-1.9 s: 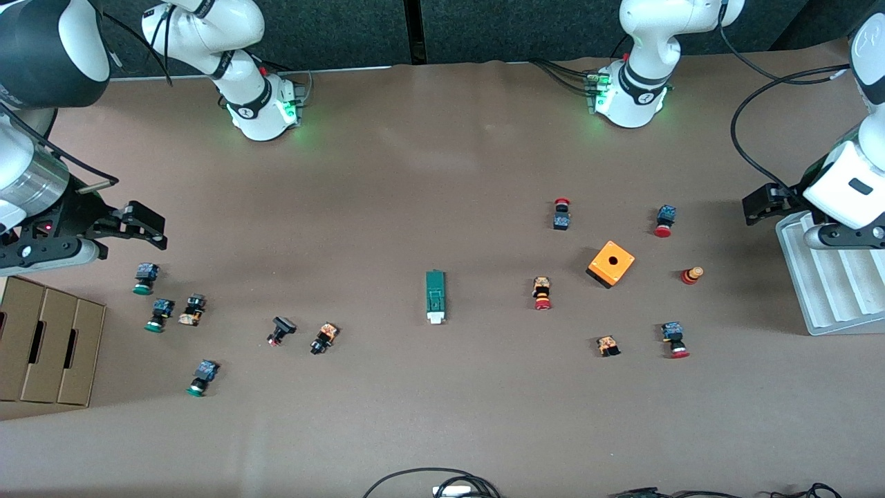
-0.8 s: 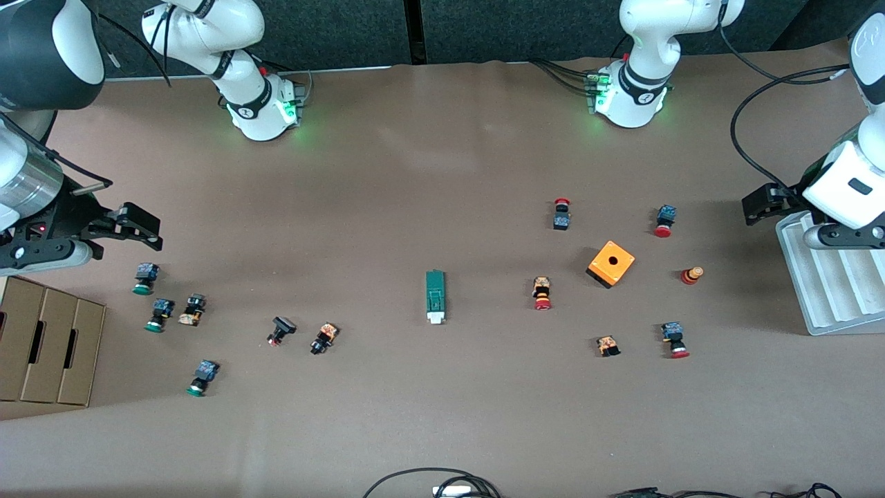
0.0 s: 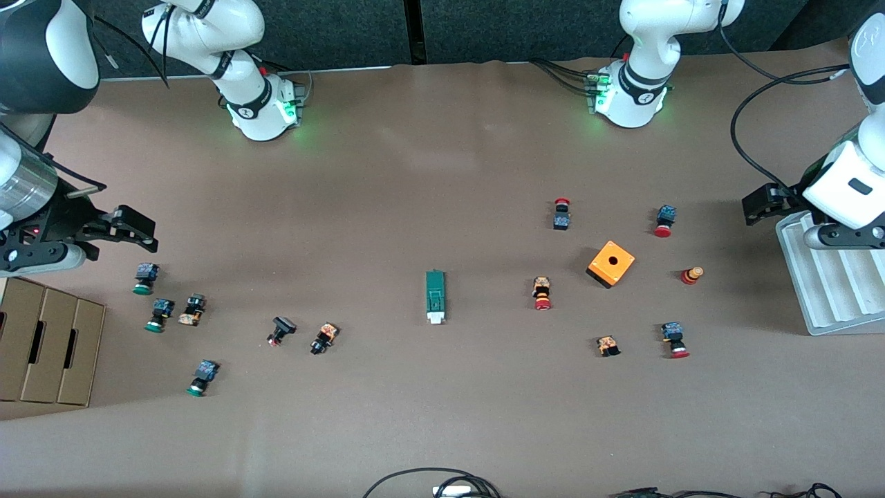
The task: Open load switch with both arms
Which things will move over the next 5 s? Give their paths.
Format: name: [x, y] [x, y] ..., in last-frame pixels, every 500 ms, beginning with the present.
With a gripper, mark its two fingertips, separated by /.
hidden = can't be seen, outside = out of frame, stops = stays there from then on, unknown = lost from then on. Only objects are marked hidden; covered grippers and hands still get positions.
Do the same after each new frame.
robot's left gripper: [750, 221]/[812, 219] [750, 221]/[812, 219] [751, 221]/[812, 219] [752, 221]/[814, 219] [742, 228]/[805, 229] [719, 264]/[783, 269] [695, 268]/[759, 275] [605, 271]/[661, 276] [507, 263]/[555, 264] [467, 263]/[510, 265] [440, 263]/[479, 260]
robot's right gripper: [99, 256]/[153, 249] [103, 259]/[156, 253] [126, 268]/[177, 261] [131, 270]/[181, 263] [133, 271]/[182, 264] [133, 271]/[182, 265] [133, 271]/[183, 265] [133, 272]/[182, 265] [133, 273]/[182, 264] [140, 273]/[189, 262] [143, 275]/[192, 260]

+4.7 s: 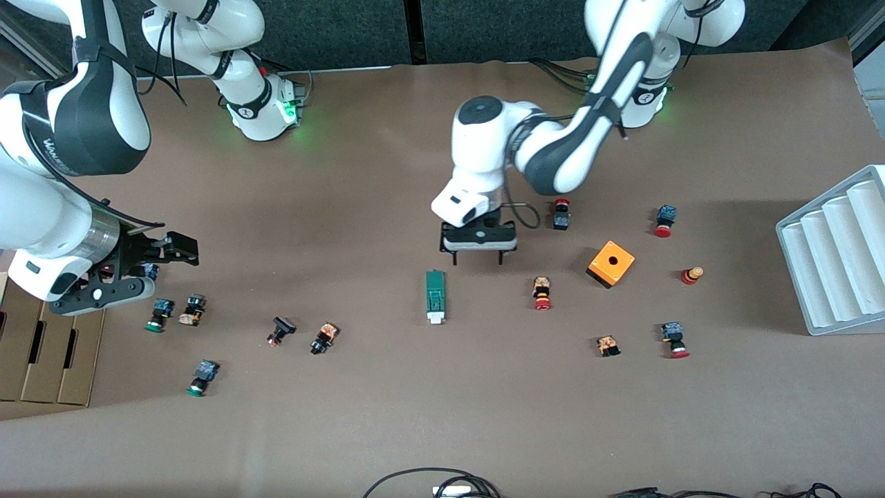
robot's left gripper: [455, 264]/[496, 262] [426, 265]/[463, 261] [413, 272]/[448, 267] [412, 276]/[449, 269] [416, 271]/[450, 265] [420, 271]/[453, 265] [420, 277]/[454, 273] [422, 276]/[455, 273] [419, 278]/[449, 276] [423, 281]/[445, 280] [427, 283]/[445, 282]
robot's right gripper: [145, 273]/[194, 261] [140, 278]/[189, 260] [143, 298]/[190, 269] [197, 306]/[235, 267] [231, 317]/[257, 272] [236, 320]/[257, 273] [286, 321]/[299, 275] [307, 331]/[318, 286] [327, 336]/[337, 292] [349, 343]/[357, 300] [363, 340]/[370, 298]

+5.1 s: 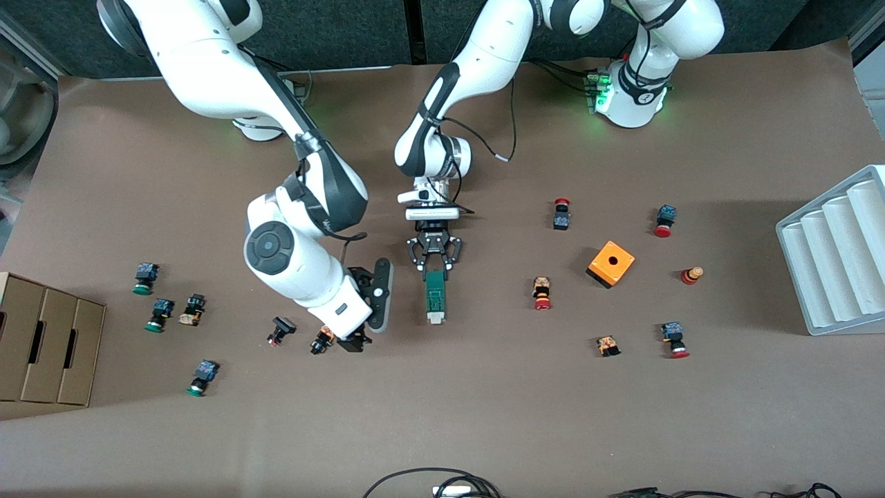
robot's right gripper: [368, 340]/[373, 299] [395, 336]/[397, 297] [413, 326]/[412, 288] [420, 333]/[420, 297] [424, 339]/[424, 303] [433, 335]/[433, 301] stops

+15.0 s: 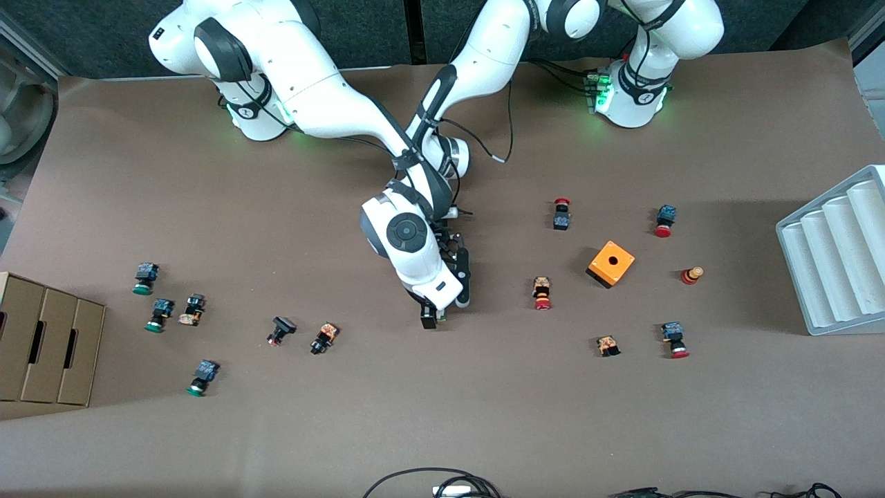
robot's left gripper: [418, 279]/[452, 277] [415, 265]/[449, 263] [416, 250]/[449, 248] [416, 235]/[449, 231] [418, 223]/[450, 217] [421, 214]/[452, 206] [424, 204]/[455, 196] [425, 201]/[456, 192] [425, 198]/[456, 188] [424, 193]/[457, 183] [428, 190]/[460, 180]
robot's right gripper: [433, 321]/[433, 287] [434, 327]/[436, 293] [438, 331]/[440, 297] [442, 335]/[446, 301] [444, 334]/[451, 299] [451, 333]/[461, 297] [447, 337]/[459, 299] [422, 334]/[436, 294] [404, 331]/[418, 291] [392, 330]/[406, 291] [378, 327]/[393, 289]

